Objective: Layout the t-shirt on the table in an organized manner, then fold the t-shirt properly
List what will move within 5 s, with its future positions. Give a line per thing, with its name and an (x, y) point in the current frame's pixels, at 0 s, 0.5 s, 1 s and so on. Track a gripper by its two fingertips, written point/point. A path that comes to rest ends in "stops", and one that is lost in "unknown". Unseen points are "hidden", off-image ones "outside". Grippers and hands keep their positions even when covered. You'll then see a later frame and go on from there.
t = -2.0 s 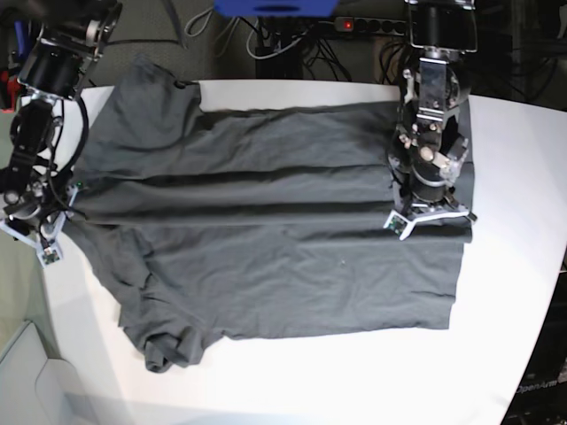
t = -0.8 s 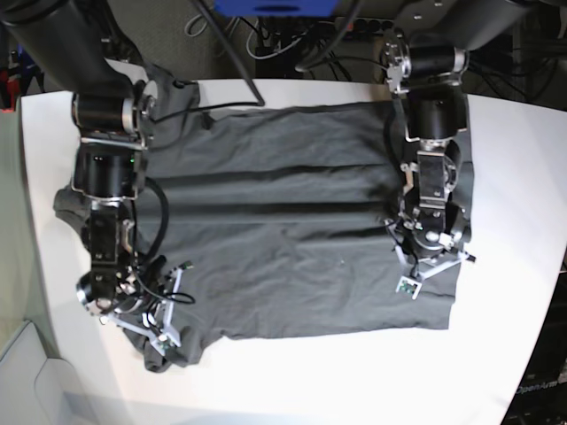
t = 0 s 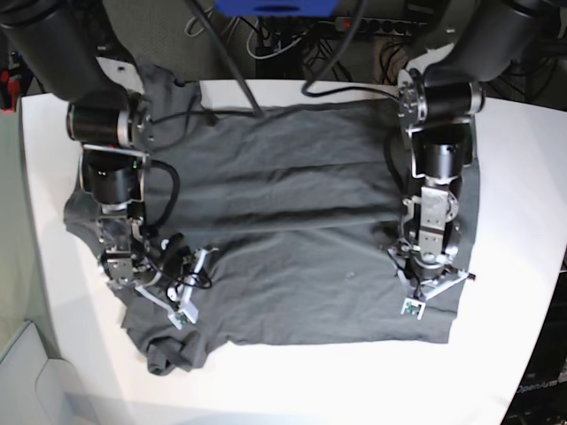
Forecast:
dark grey t-shirt: (268, 218) (268, 219) (269, 219) (271, 220) (283, 220) (288, 218) (285, 216) (282, 214) stops
robot's left gripper: (417, 273)/(416, 273) (413, 287)/(412, 287) (457, 281)/(457, 281) (439, 170)/(439, 170) (461, 156)/(461, 156) (472, 148)/(472, 148) (468, 159)/(467, 159) (475, 203)/(474, 202) (456, 252)/(456, 252) (447, 242)/(447, 242) (446, 251)/(446, 251)
robot's right gripper: (206, 271)/(205, 271) (209, 301)/(208, 302) (168, 313)/(167, 313) (148, 259)/(147, 260) (123, 213)/(122, 213) (123, 175)/(122, 175) (123, 147)/(122, 147) (111, 133)/(110, 134) (114, 170)/(113, 171) (166, 243)/(165, 244) (182, 253)/(181, 253)

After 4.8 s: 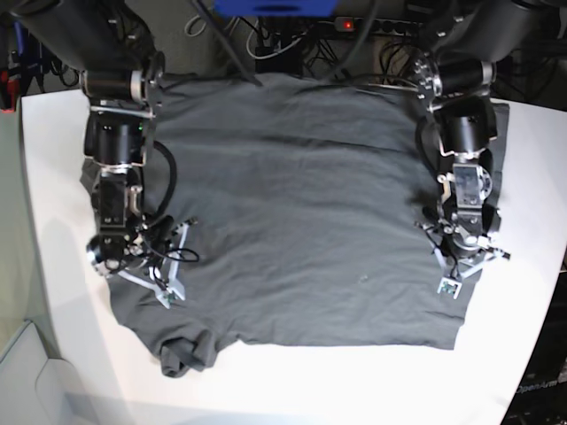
robot's left gripper: (447, 247)/(447, 247) (446, 255)/(446, 255) (461, 287)/(461, 287) (443, 263)/(442, 263) (434, 267)/(434, 267) (452, 282)/(451, 282) (492, 216)/(481, 215) (513, 164)/(475, 162) (525, 112)/(492, 118) (520, 121)/(489, 129) (504, 141)/(473, 150)
robot's right gripper: (176, 245)/(175, 245) (180, 270)/(179, 271) (152, 294)/(151, 295) (181, 292)/(180, 292) (192, 283)/(191, 283) (160, 315)/(159, 315) (116, 254)/(105, 258) (113, 155)/(84, 160) (107, 136)/(78, 141) (107, 132)/(78, 137) (101, 133)/(72, 139)

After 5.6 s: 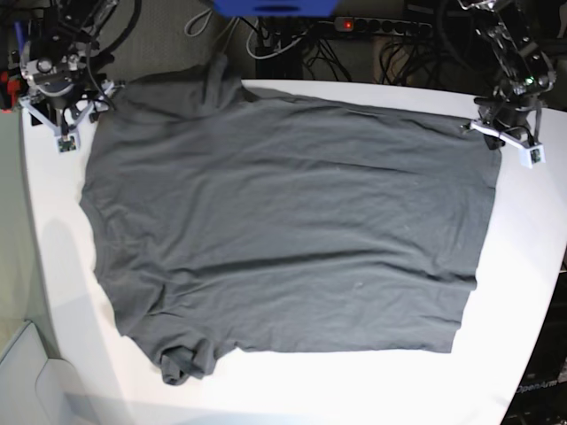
dark grey t-shirt: (279, 220) (279, 220) (279, 220) (279, 220) (279, 220) (279, 220) (279, 220) (279, 220) (279, 223) (279, 231) (278, 240)
robot's left gripper: (487, 142)/(485, 143) (487, 142)/(485, 143) (487, 142)/(485, 143) (487, 142)/(485, 143) (487, 142)/(485, 143) (487, 142)/(485, 143) (488, 142)/(486, 143) (497, 147)/(495, 147) (503, 150)/(501, 150) (499, 139)/(497, 139) (501, 170)/(499, 171)
robot's right gripper: (96, 118)/(67, 123) (100, 99)/(71, 102) (101, 122)/(71, 124) (119, 117)/(88, 118) (136, 106)/(106, 106) (133, 108)/(110, 108) (121, 110)/(120, 110) (114, 120)/(112, 120) (102, 149)/(101, 149) (100, 155)/(98, 155) (97, 183)/(95, 183)

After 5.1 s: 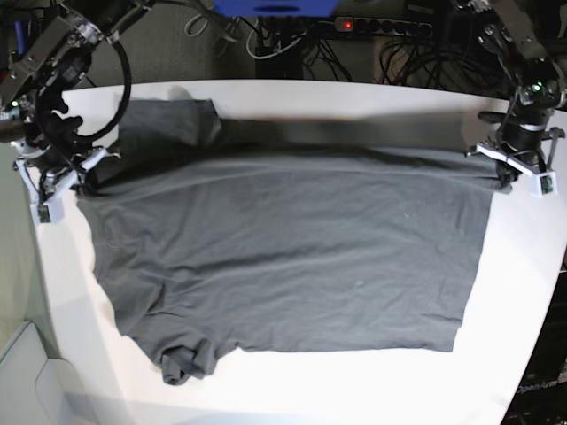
dark grey t-shirt: (278, 242) (278, 254) (280, 245) (281, 231) (281, 233) (282, 236) (281, 249) (279, 261) (278, 265) stops
robot's left gripper: (504, 179)/(502, 180) (501, 200)/(499, 200) (506, 181)/(504, 181) (508, 157)/(506, 158) (514, 145)/(512, 145) (513, 145)/(511, 145) (516, 188)/(514, 189) (509, 224)/(507, 224) (493, 251)/(491, 252) (494, 262)/(492, 263) (493, 267)/(491, 268)
robot's right gripper: (96, 188)/(94, 188) (91, 205)/(90, 205) (94, 183)/(93, 183) (91, 152)/(89, 152) (81, 134)/(79, 134) (80, 145)/(79, 145) (94, 188)/(92, 188) (83, 223)/(82, 223) (100, 248)/(98, 248) (108, 264)/(107, 264) (116, 277)/(115, 277)

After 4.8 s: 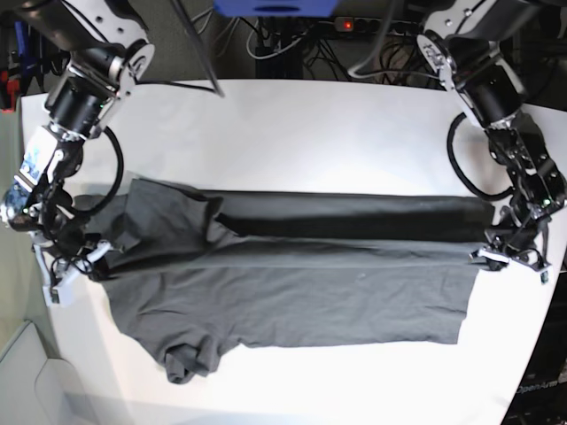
robot's left gripper: (492, 266)/(491, 266) (489, 261)/(487, 262) (514, 253)/(473, 272) (506, 205)/(465, 221) (504, 205)/(464, 223) (491, 212)/(449, 225) (489, 218)/(450, 234) (471, 222)/(456, 227) (468, 215)/(460, 217) (469, 212)/(467, 213) (469, 212)/(467, 213)
robot's right gripper: (107, 274)/(106, 274) (118, 270)/(116, 270) (127, 269)/(105, 269) (126, 229)/(102, 231) (120, 215)/(96, 216) (120, 215)/(97, 216) (112, 217)/(88, 218) (114, 215)/(90, 216) (95, 214)/(72, 213) (108, 216)/(86, 216) (115, 213)/(94, 212)

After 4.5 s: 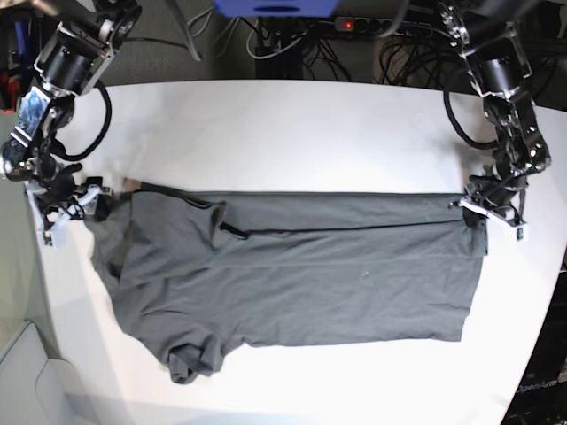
dark grey t-shirt: (282, 269) (282, 269) (278, 257) (277, 224) (275, 192) (274, 185) (276, 182) (281, 180) (286, 178) stops
robot's left gripper: (469, 212)/(467, 213) (469, 212)/(467, 213) (471, 208)/(469, 208) (478, 172)/(476, 172) (481, 146)/(478, 146) (481, 139)/(479, 139) (487, 138)/(476, 138) (513, 126)/(490, 128) (509, 131)/(486, 134) (513, 139)/(468, 139) (545, 136)/(502, 146)
robot's right gripper: (108, 215)/(85, 215) (115, 214)/(93, 213) (98, 192)/(94, 192) (91, 159)/(87, 160) (85, 113)/(81, 113) (83, 112)/(79, 112) (79, 112)/(71, 112) (74, 111)/(53, 110) (72, 127)/(51, 126) (95, 179)/(73, 181) (128, 256)/(107, 261)

